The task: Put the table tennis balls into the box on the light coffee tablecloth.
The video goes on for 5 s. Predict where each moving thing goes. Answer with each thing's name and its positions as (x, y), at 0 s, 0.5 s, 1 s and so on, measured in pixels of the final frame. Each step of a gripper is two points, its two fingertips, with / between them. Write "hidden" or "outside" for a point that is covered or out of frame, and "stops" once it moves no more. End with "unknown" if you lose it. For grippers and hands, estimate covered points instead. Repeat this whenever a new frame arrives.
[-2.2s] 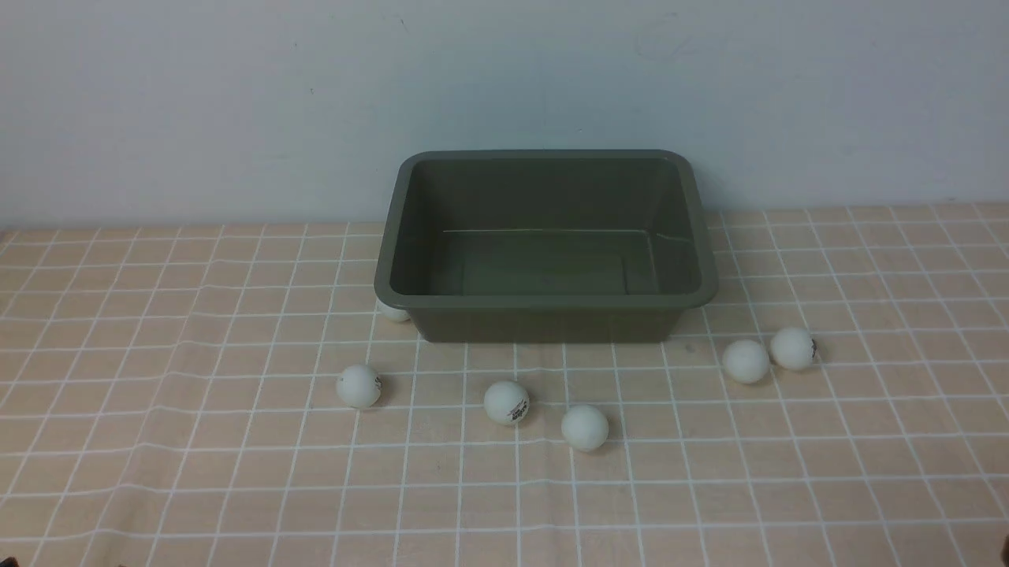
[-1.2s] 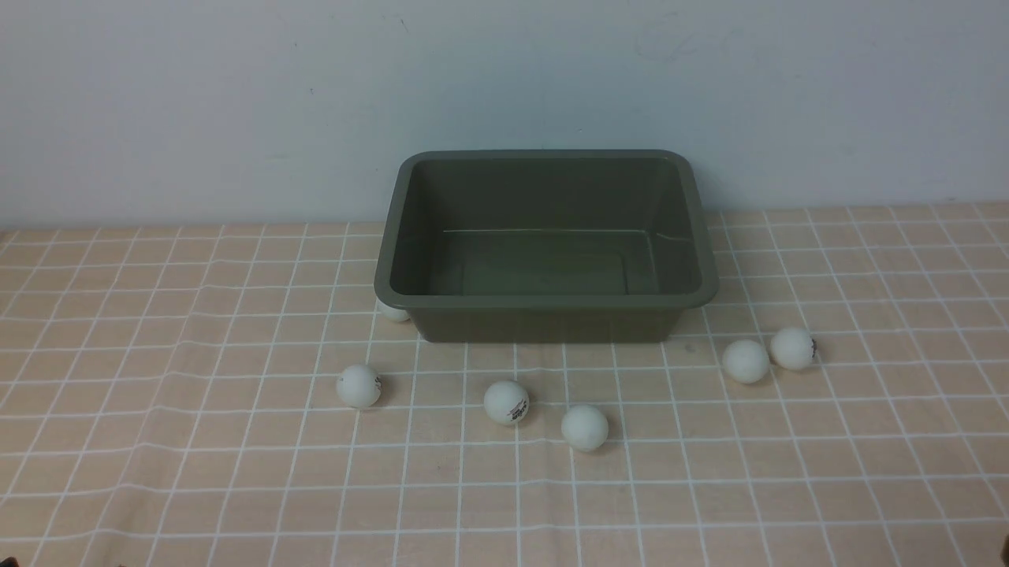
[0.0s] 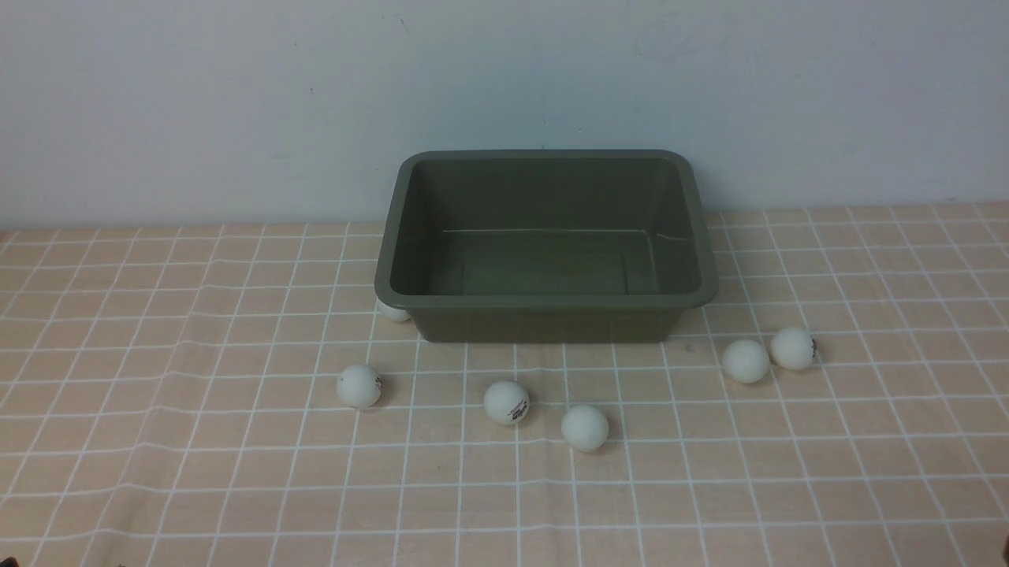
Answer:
robot's left gripper: outside outside outside outside outside/(72, 487) outside/(64, 496) (19, 488)/(108, 500) (148, 453)/(231, 480) (156, 426)/(239, 454) (156, 414)/(238, 438) (156, 413)/(238, 438)
robot's right gripper: outside outside outside outside outside outside outside (987, 392)/outside (840, 288)/(883, 276) (798, 312)/(840, 298) (782, 350)/(822, 338)

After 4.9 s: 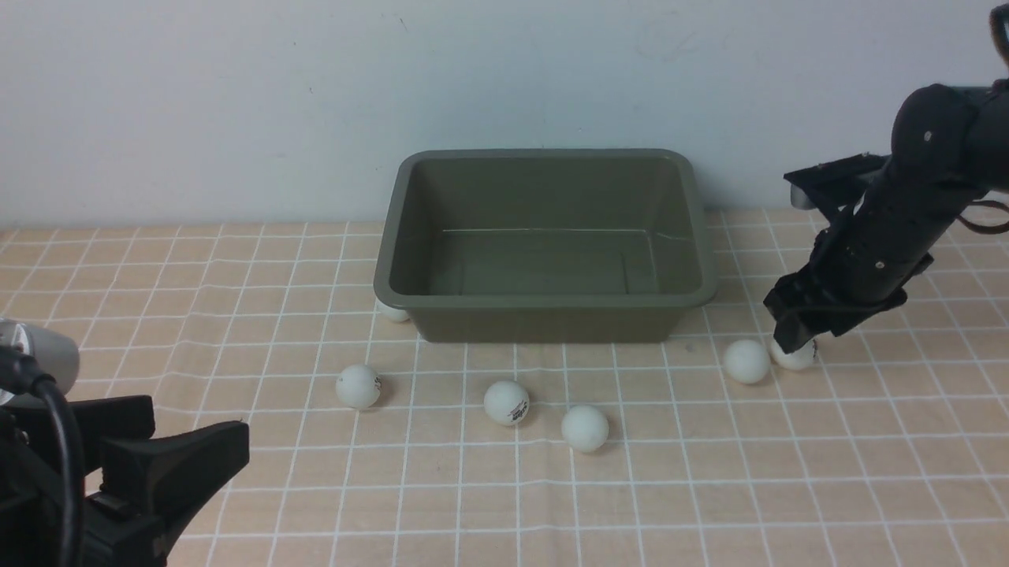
white table tennis ball: (793, 348) (751, 299) (709, 250) (667, 202) (618, 285) (574, 243) (542, 230) (530, 235) (524, 235) stops
white table tennis ball: (746, 361) (742, 361) (737, 362) (733, 362) (733, 362) (733, 362) (733, 362) hidden hidden hidden (657, 238)
robot's left gripper: (156, 413)/(238, 438) (156, 413)/(238, 438) (156, 413)/(238, 438) (152, 406)/(235, 429) (153, 407)/(236, 430) (146, 391)/(230, 416) stops
robot's right gripper: (787, 343)/(827, 330) (780, 346)/(811, 336) (776, 243)/(809, 232) (657, 198)/(681, 197) (674, 148)/(712, 139) (779, 154)/(822, 136) (772, 283)/(816, 258) (729, 355)/(770, 330) (717, 375)/(753, 351) (771, 273)/(804, 253) (650, 228)/(679, 216)

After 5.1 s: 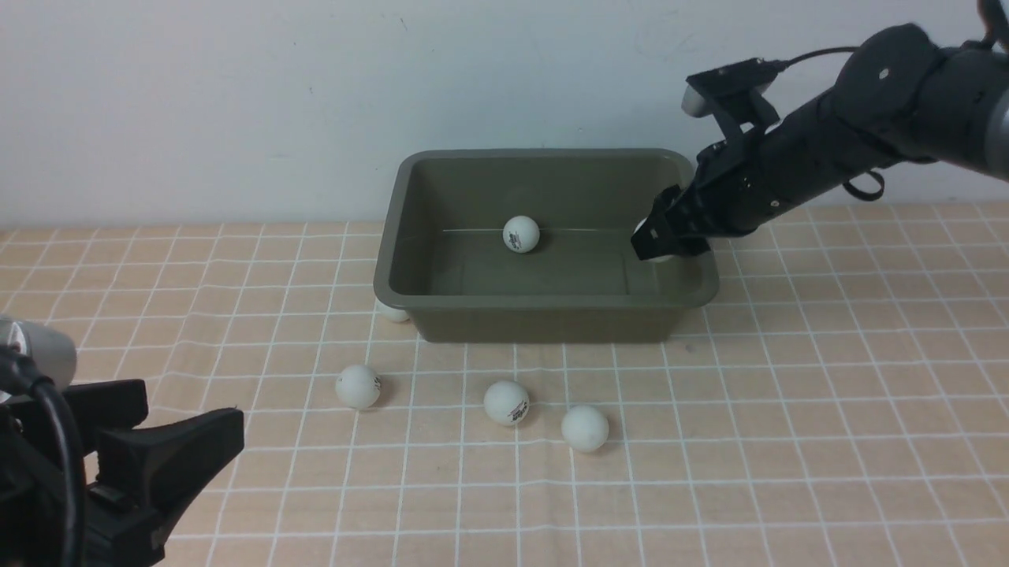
white table tennis ball: (657, 238) (646, 285) (643, 260) (640, 240) (639, 247) (639, 263) (634, 269) (632, 263) (632, 261) (635, 265) (641, 255)
white table tennis ball: (585, 427) (585, 427) (585, 427) (585, 427) (585, 427) hidden hidden (581, 379) (592, 290) (611, 241) (590, 294)
robot's left gripper: (149, 396)/(233, 424) (152, 402)/(235, 430) (146, 390)/(231, 417) (146, 390)/(231, 417) (153, 405)/(237, 434) (154, 405)/(237, 434) (154, 405)/(237, 434) (154, 405)/(237, 434) (154, 406)/(237, 435) (157, 413)/(240, 443) (162, 424)/(244, 455)
robot's right gripper: (643, 244)/(671, 232) (678, 173)/(720, 151) (735, 149)/(782, 126) (591, 400)/(634, 373) (571, 419)/(614, 397) (570, 432)/(613, 412) (573, 431)/(605, 416) (570, 417)/(599, 401) (587, 290)/(619, 274) (602, 219)/(631, 209) (603, 192)/(645, 176)

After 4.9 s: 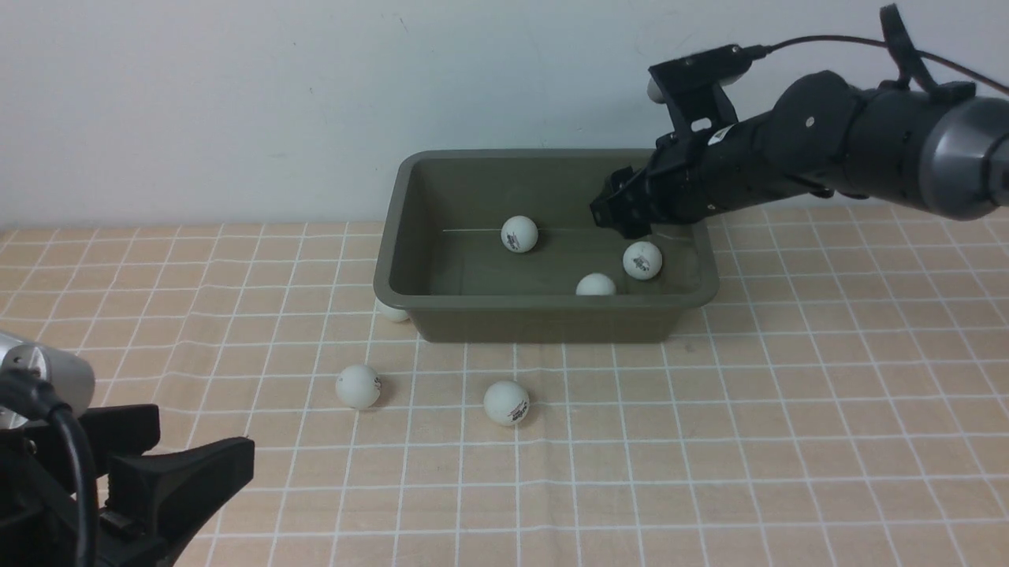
white table tennis ball: (642, 260) (639, 244) (637, 229) stops
white table tennis ball: (506, 403) (506, 403) (506, 403) (506, 403) (545, 350) (586, 294) (576, 264) (522, 256) (495, 255) (525, 270) (555, 286)
white table tennis ball: (360, 386) (360, 386) (360, 386) (360, 386) (360, 386) (360, 386) (360, 386) (360, 386) (362, 383) (371, 371) (380, 360)
robot's left gripper: (161, 423)/(243, 454) (245, 412)/(314, 451) (357, 319)/(400, 337) (461, 356)/(500, 379) (495, 376)/(538, 402) (535, 365)/(564, 383) (495, 199)/(525, 216) (435, 201)/(481, 223) (267, 317)/(308, 332) (329, 367)/(365, 383) (357, 372)/(360, 373)
robot's right gripper: (601, 210)/(641, 196) (651, 95)/(699, 67) (714, 86)/(765, 48) (717, 99)/(766, 61) (713, 100)/(764, 64) (713, 101)/(764, 65) (715, 119)/(764, 84) (708, 119)/(757, 85) stops

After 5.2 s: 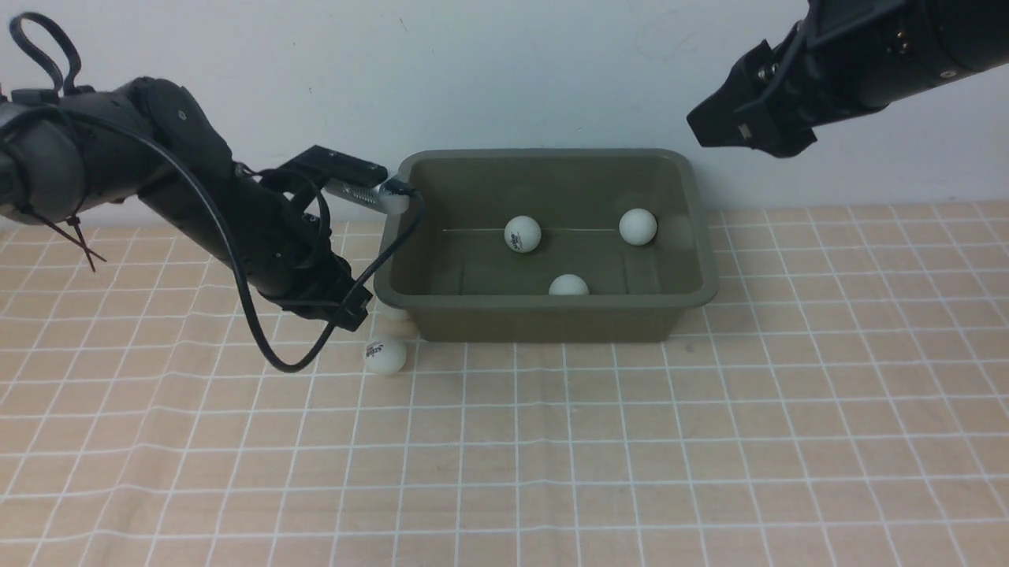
white table tennis ball: (569, 293) (571, 287) (569, 280) (556, 265) (547, 253) (554, 250) (565, 251) stops
white table tennis ball: (385, 354) (386, 343) (388, 335) hidden hidden hidden hidden hidden (452, 270) stops
robot's left gripper: (358, 321)/(358, 321) (341, 308)/(363, 322) (343, 304)/(366, 347) (357, 303)/(380, 344) (385, 301)/(411, 342) (387, 319)/(406, 345) (352, 248)/(372, 279) (452, 181)/(475, 211) (363, 108)/(414, 142) (296, 158)/(335, 179) (326, 199)/(355, 226)

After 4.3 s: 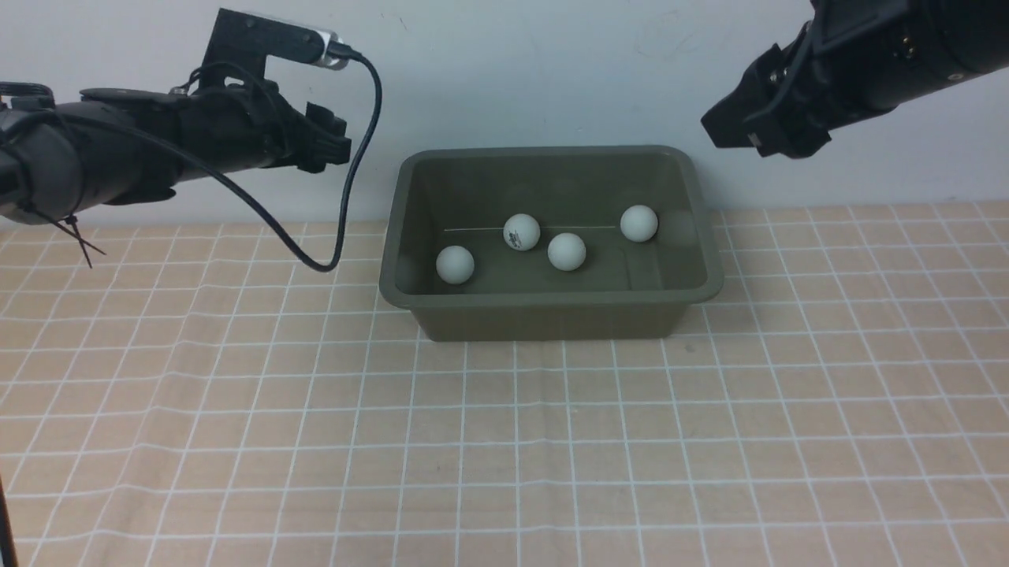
dark green plastic box: (550, 243) (550, 243) (550, 243) (557, 241) (571, 241) (584, 242) (585, 243) (586, 243) (607, 243) (626, 243) (632, 243)
white table tennis ball: (522, 232) (522, 232) (522, 232) (527, 232) (538, 232) (551, 232) (551, 232) (549, 232) (565, 233) (586, 233) (605, 233)
white table tennis ball: (638, 224) (638, 224) (638, 224) (643, 222) (654, 222) (666, 224) (667, 224) (667, 224) (685, 225) (699, 225) (705, 224)
white table tennis ball: hidden hidden hidden hidden hidden (490, 307) (515, 308) (542, 307) (552, 307) (554, 306) (563, 306)
white table tennis ball: (566, 252) (565, 252) (565, 252) (568, 252) (581, 252) (596, 253) (598, 255) (595, 256) (608, 256) (626, 255) (639, 254)
white table tennis ball: (456, 265) (455, 271) (454, 277) (460, 277) (474, 275) (481, 274) (487, 276) (487, 276) (499, 275) (511, 274) (520, 274)
robot's left gripper: (295, 113)/(341, 126) (325, 216)/(347, 252) (327, 195)/(359, 213) (360, 182)/(392, 201) (372, 195)/(411, 209) (368, 164)/(407, 176) (350, 174)/(387, 182) (374, 206)/(408, 215) (410, 227)/(443, 240) (438, 236)/(466, 252) (403, 210)/(427, 227)
robot's right gripper: (720, 123)/(762, 90) (721, 125)/(762, 92) (723, 138)/(763, 105) (724, 143)/(764, 110) (725, 145)/(765, 112) (726, 149)/(766, 116) (726, 152)/(766, 119) (726, 152)/(766, 119) (727, 161)/(766, 128) stops

